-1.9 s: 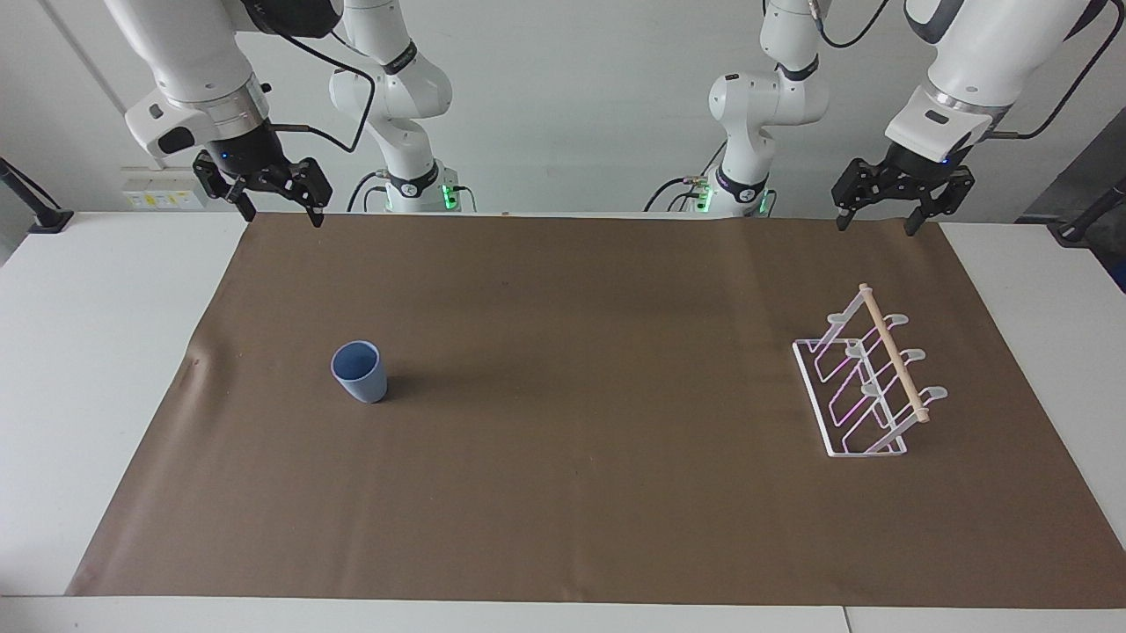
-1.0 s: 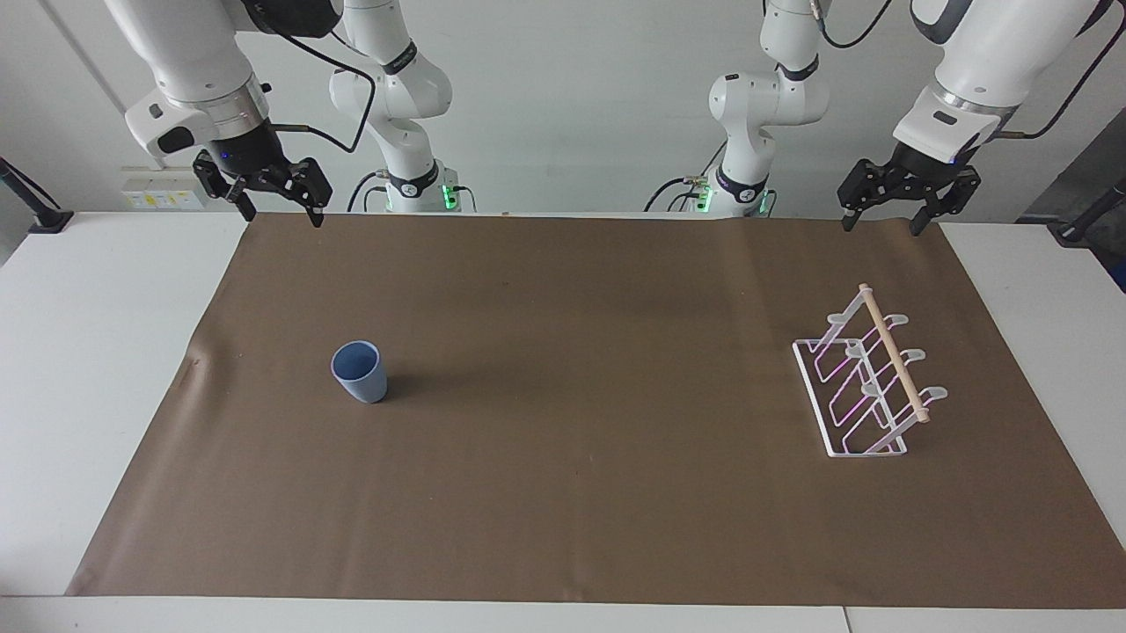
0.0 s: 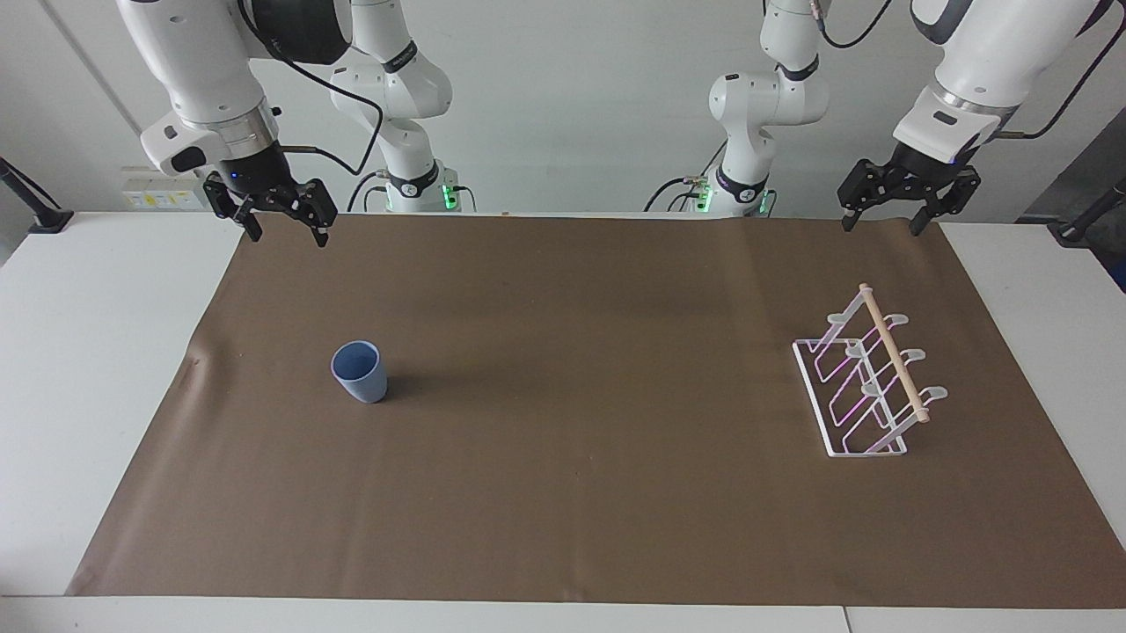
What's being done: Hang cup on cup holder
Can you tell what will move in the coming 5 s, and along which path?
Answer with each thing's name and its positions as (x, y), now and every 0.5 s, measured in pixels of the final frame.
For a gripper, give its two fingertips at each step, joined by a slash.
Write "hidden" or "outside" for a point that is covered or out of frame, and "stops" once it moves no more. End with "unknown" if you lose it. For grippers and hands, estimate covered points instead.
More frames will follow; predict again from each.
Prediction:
blue cup: (359, 371) (359, 371) (359, 371) (359, 371) (359, 371) (359, 371) (359, 375) (368, 359) (422, 329) (478, 295) (523, 252)
robot's left gripper: (851, 227)/(914, 230) (851, 227)/(914, 230) (851, 227)/(914, 230) (851, 227)/(914, 230) (851, 227)/(914, 230) (851, 227)/(914, 230) (851, 227)/(914, 230) (851, 227)/(914, 230) (851, 227)/(914, 230) (850, 227)/(913, 230) (808, 222)/(861, 225)
robot's right gripper: (259, 236)/(321, 241) (267, 279)/(325, 282) (288, 339)/(342, 340) (297, 367)/(350, 367) (306, 375)/(357, 374) (322, 378)/(348, 378) (337, 378)/(340, 378) (343, 362)/(346, 362) (394, 336)/(397, 335) (456, 311)/(457, 310) (499, 263)/(500, 261)

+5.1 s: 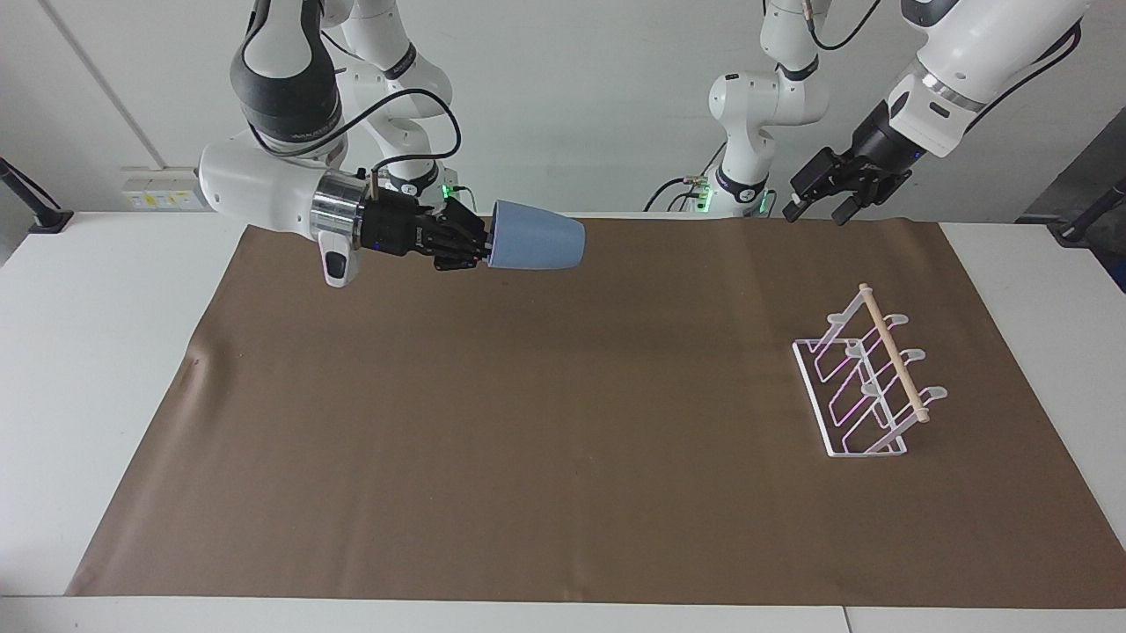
blue cup: (535, 237) (585, 229) (614, 232) stops
robot's left gripper: (793, 218)/(839, 221) (758, 209)/(772, 203) (714, 210)/(709, 191) (682, 221)/(666, 192) (660, 228)/(640, 199) (673, 246)/(644, 217) (661, 248)/(633, 220) (646, 251)/(622, 223) (642, 253)/(624, 232) stops
robot's right gripper: (513, 256)/(513, 254) (566, 245)/(567, 243) (591, 247)/(592, 245) (599, 243)/(600, 242) stops

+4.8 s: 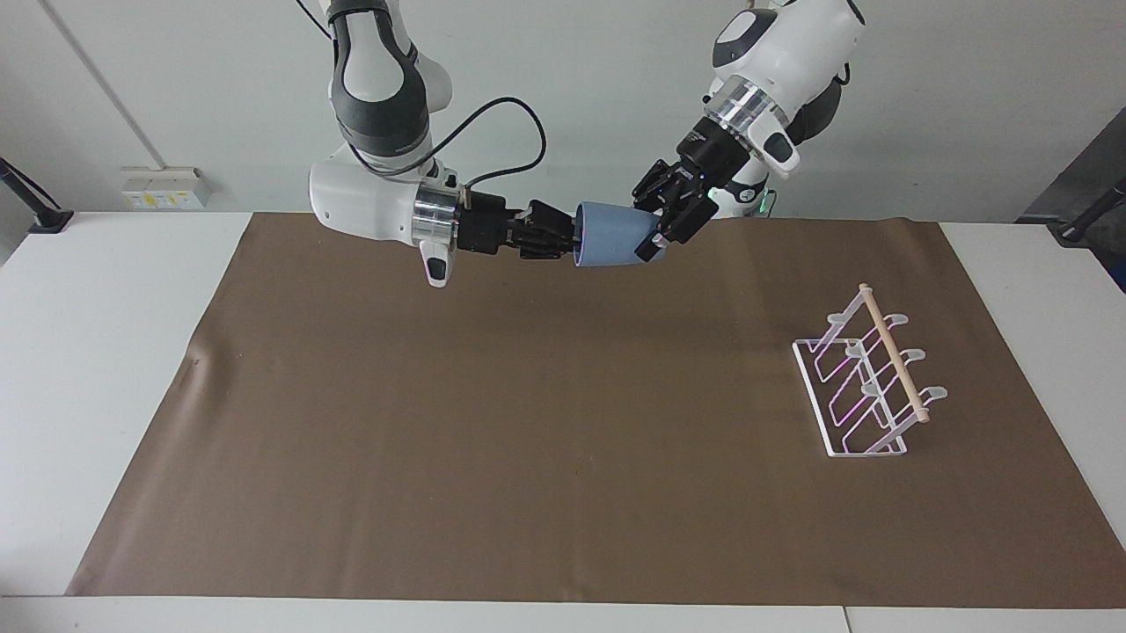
blue cup: (619, 236) (623, 239) (645, 254) (740, 291) (830, 314) (885, 342) (896, 371) (883, 385) (875, 389) (864, 398) (855, 405)
robot's left gripper: (641, 255)/(623, 234) (642, 259)/(626, 238) (661, 272)/(653, 254) (756, 307)/(754, 293) (844, 327)/(858, 314) (892, 351)/(920, 334) (901, 387)/(933, 370) (881, 403)/(917, 387) (871, 403)/(907, 388) (876, 398)/(919, 379) (886, 379)/(938, 356)
robot's right gripper: (597, 247)/(600, 241) (591, 250)/(599, 235) (557, 270)/(578, 246) (499, 299)/(535, 279) (428, 326)/(477, 311) (367, 332)/(424, 323) (295, 280)/(359, 277) (256, 231)/(319, 234) stops

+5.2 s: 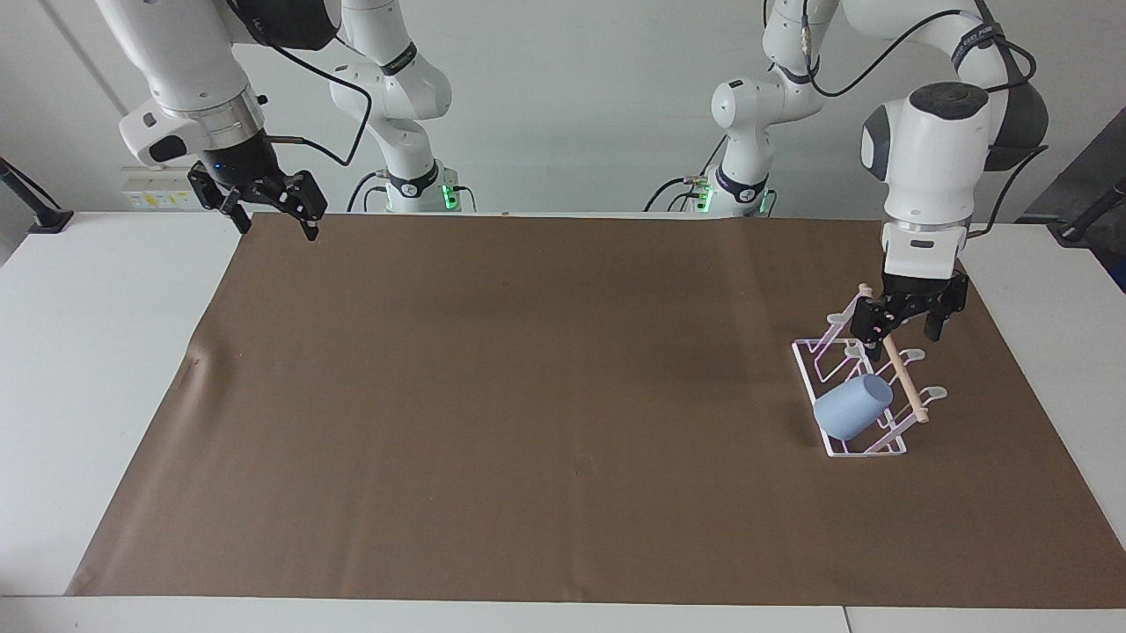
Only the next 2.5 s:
robot's left gripper: (878, 357)/(933, 338) (882, 299)/(942, 287) (875, 266)/(938, 262) (858, 254)/(922, 253) (864, 239)/(929, 239) (857, 224)/(922, 224)

